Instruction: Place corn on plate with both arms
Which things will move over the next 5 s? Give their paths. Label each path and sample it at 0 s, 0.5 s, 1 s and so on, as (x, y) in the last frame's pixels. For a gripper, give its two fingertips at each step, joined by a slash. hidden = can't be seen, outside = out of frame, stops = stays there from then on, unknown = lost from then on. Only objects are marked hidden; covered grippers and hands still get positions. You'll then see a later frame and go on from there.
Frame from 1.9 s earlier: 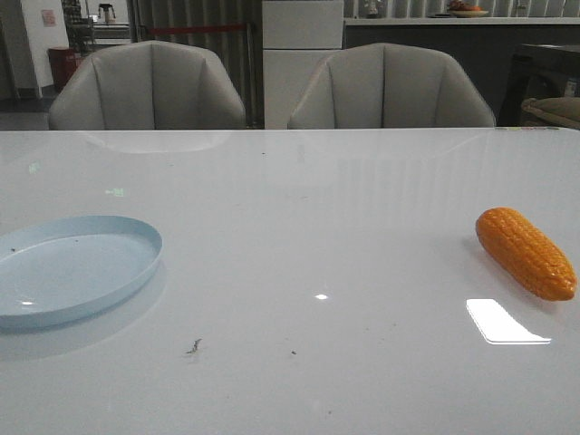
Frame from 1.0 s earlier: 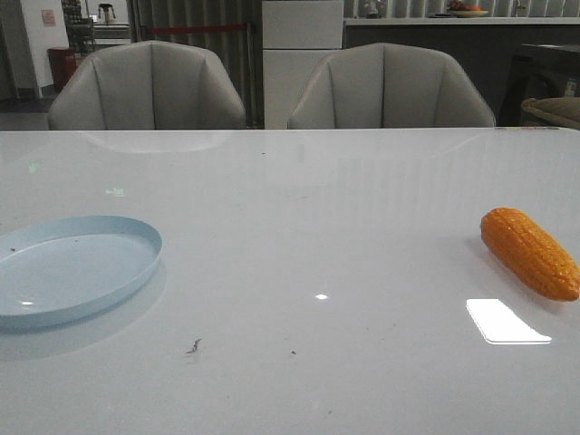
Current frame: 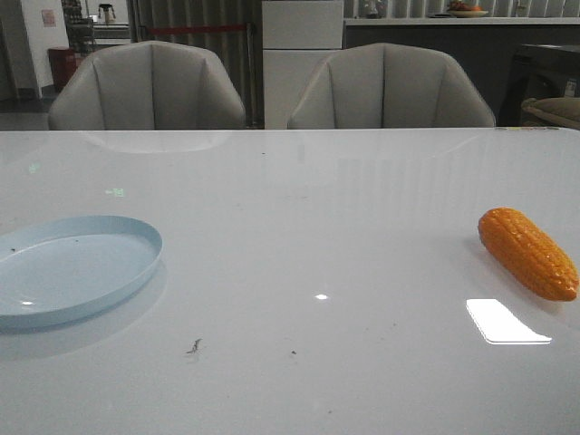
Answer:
light blue plate: (58, 271) (58, 271) (58, 271) (58, 271) (58, 271) (58, 271) (56, 270) (67, 224) (157, 86) (260, 143) (275, 247)
robot's left gripper: outside outside outside outside outside outside outside outside (57, 73)/(67, 68) (171, 106)/(182, 102) (201, 226)/(212, 224)

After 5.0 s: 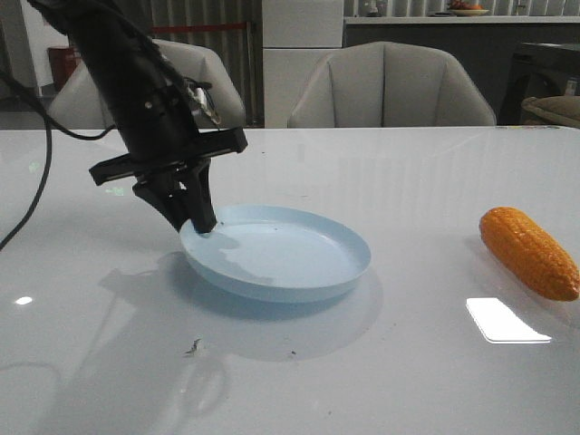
orange corn cob: (529, 255) (529, 255) (529, 255) (529, 255) (529, 255) (529, 255) (529, 255) (530, 255) (532, 249) (394, 154) (318, 154)
robot's left gripper: (202, 230)/(212, 228) (182, 248)/(222, 242) (198, 124)/(235, 118) outside outside stops
robot's right gripper: outside outside outside outside outside outside (530, 171)/outside (504, 249)/(564, 250) (509, 246)/(555, 247) (397, 103)/(436, 103) (235, 199)/(276, 191)

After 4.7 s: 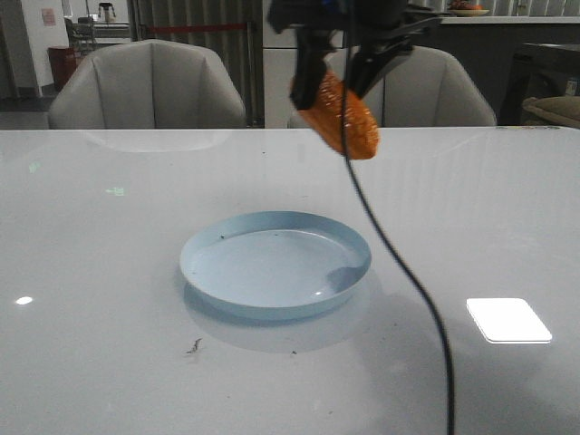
orange corn cob: (334, 112) (306, 185) (278, 256) stops
robot's right gripper: (305, 110)/(345, 109) (237, 237)/(277, 226) (239, 253)/(287, 237) (340, 85)/(390, 83) outside outside stops

